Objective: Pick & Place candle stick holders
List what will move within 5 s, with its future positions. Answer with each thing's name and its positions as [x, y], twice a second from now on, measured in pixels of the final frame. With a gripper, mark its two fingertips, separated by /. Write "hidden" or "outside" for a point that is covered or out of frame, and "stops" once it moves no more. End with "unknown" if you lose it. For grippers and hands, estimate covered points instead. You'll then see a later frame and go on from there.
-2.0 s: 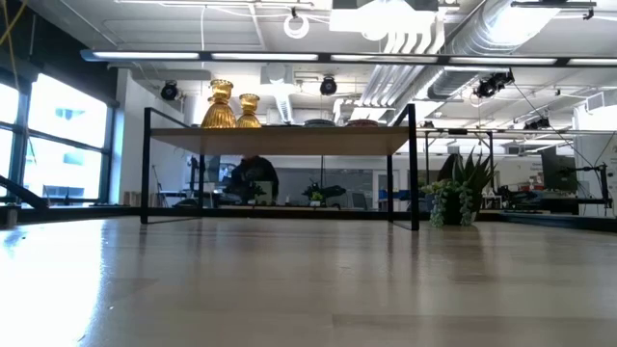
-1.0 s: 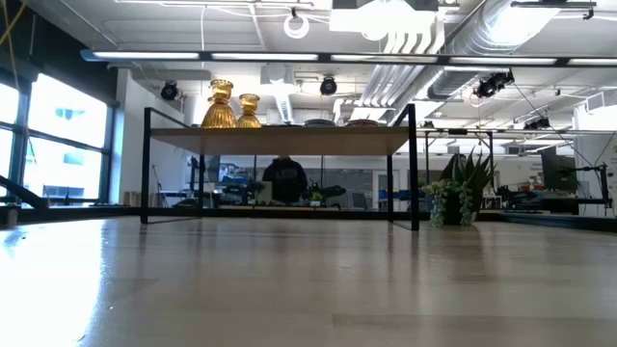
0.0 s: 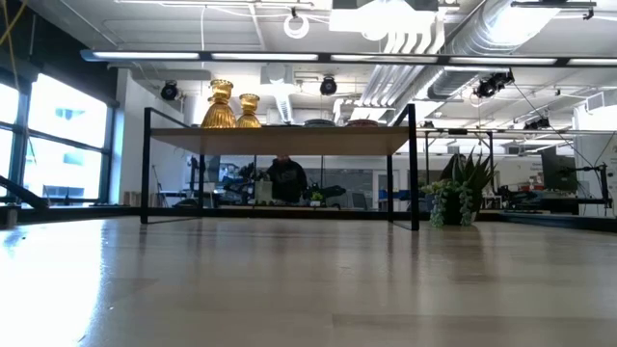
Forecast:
small patterned bowl: hidden hidden hidden [321, 54] [327, 92] [325, 112] [328, 115] [331, 116] stops
robot's left gripper: outside outside outside outside outside outside outside outside outside outside [221, 51]/[214, 43]
robot's right gripper: outside outside outside [325, 44]/[329, 26] [330, 112]/[332, 95] [323, 121]/[326, 103] [325, 121]/[329, 98] [314, 114]/[316, 90] outside outside outside

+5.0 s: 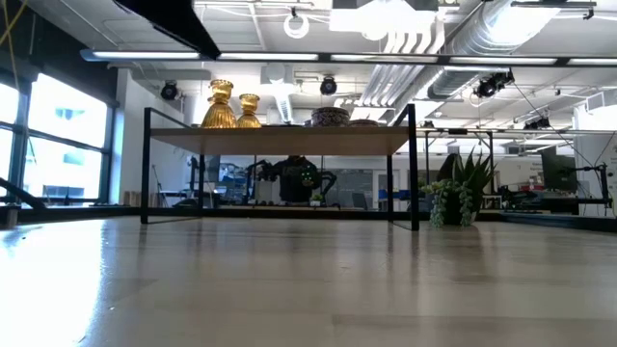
robot's left gripper: [221, 51]/[214, 43] [238, 63]/[228, 41] [204, 78]/[204, 77] [195, 81]/[195, 80] [185, 96]/[185, 96] [184, 99]/[184, 99] [184, 95]/[184, 95] [183, 94]/[183, 94] [183, 89]/[183, 89] [172, 93]/[172, 93] [167, 78]/[167, 78]
robot's right gripper: outside outside outside [544, 29]/[541, 30] [509, 72]/[506, 73] [503, 76]/[497, 78] [526, 58]/[516, 60] [526, 43]/[516, 43] [523, 50]/[512, 53] [530, 55]/[519, 60] [531, 62]/[520, 67]

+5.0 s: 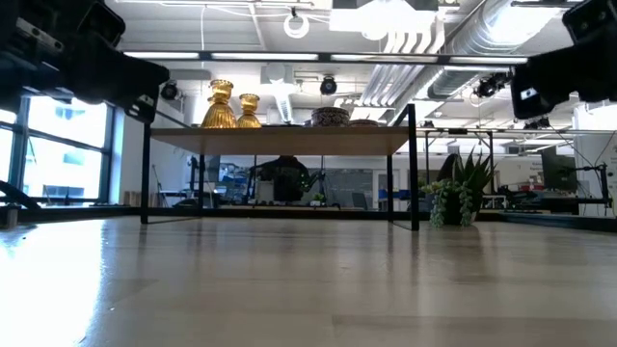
robot's left gripper: [167, 78]/[167, 78] [168, 67]/[168, 67] [152, 40]/[152, 40] [141, 54]/[141, 54] [140, 63]/[140, 63] [138, 63]/[138, 63] [104, 38]/[104, 38] [89, 4]/[89, 4] [93, 26]/[93, 26] [95, 44]/[95, 44] [95, 44]/[95, 44]
robot's right gripper: [531, 62]/[520, 67] [509, 60]/[502, 65] [510, 57]/[503, 62] [507, 46]/[501, 52] [500, 52]/[496, 57] stops

